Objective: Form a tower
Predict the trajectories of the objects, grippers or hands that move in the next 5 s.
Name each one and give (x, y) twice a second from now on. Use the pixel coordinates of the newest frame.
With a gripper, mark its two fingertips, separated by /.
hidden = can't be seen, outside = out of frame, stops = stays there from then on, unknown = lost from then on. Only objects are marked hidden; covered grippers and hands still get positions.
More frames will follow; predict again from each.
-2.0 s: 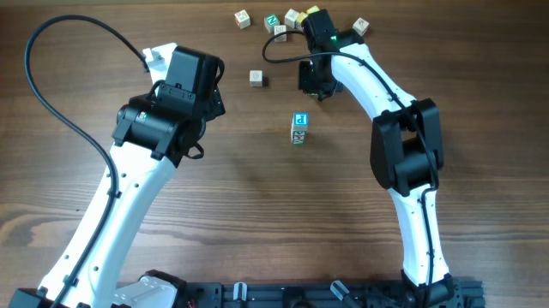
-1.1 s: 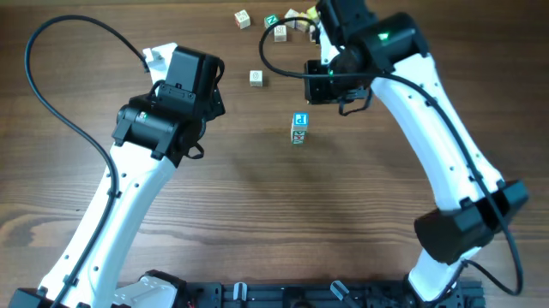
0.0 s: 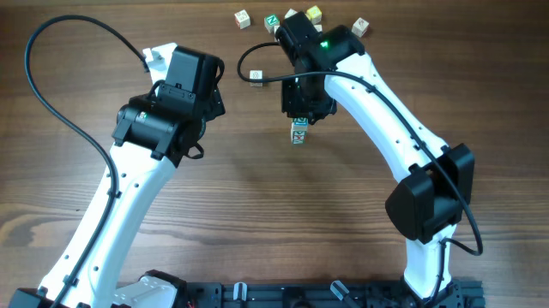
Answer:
robot's right gripper: (294, 115)/(305, 115) (295, 116)/(306, 117) (295, 116)/(307, 116) (294, 116)/(308, 116) (291, 115)/(311, 116) (292, 81)/(336, 87) (353, 67)/(374, 71) (342, 95)/(342, 95) (325, 102)/(325, 102) (320, 109)/(320, 109) (318, 115)/(318, 115)

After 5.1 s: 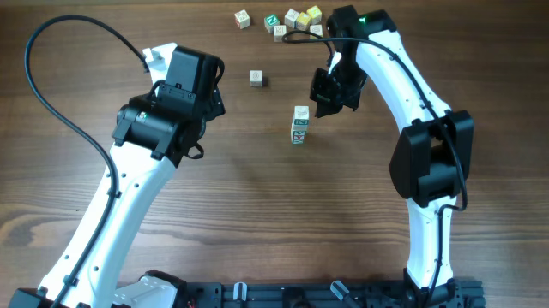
robot's right gripper: (317, 115)/(317, 115) (312, 115)/(312, 115) (310, 115)/(310, 115) (319, 112)/(320, 112) (325, 110)/(325, 110) (312, 111)/(312, 111) (314, 117)/(314, 117) (314, 117)/(314, 117) (313, 107)/(313, 107) stops

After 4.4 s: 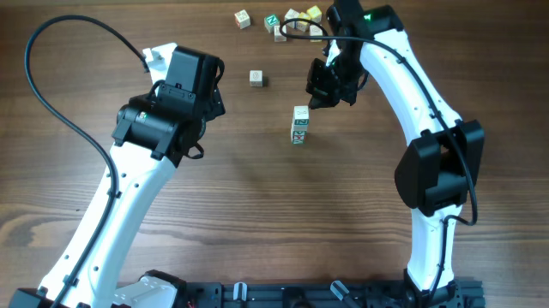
robot's right gripper: (310, 106)/(311, 106) (311, 107)/(312, 108) (312, 109)/(312, 109) (311, 109)/(311, 109) (316, 114)/(316, 114) (314, 117)/(314, 117) (312, 118)/(312, 118) (312, 118)/(312, 118) (312, 118)/(312, 118) (324, 119)/(324, 119) (424, 68)/(470, 93)

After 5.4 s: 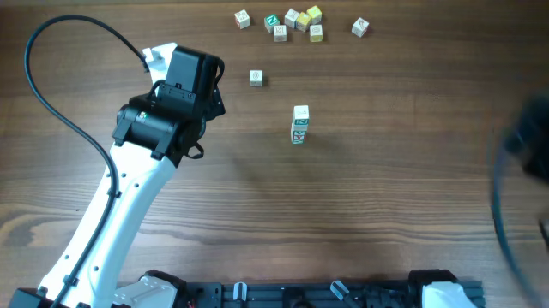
robot's left gripper: (152, 105)/(201, 91) (153, 105)/(202, 91) (153, 105)/(201, 91) (153, 105)/(201, 91) (153, 105)/(201, 91) (153, 105)/(202, 92) (130, 99)/(182, 79) (140, 165)/(183, 152) (138, 168)/(176, 154) (137, 168)/(178, 155) (145, 167)/(189, 160)
robot's right gripper: (535, 104)/outside (479, 141)/(547, 143) (417, 148)/(462, 145) (403, 154)/(444, 157) stops

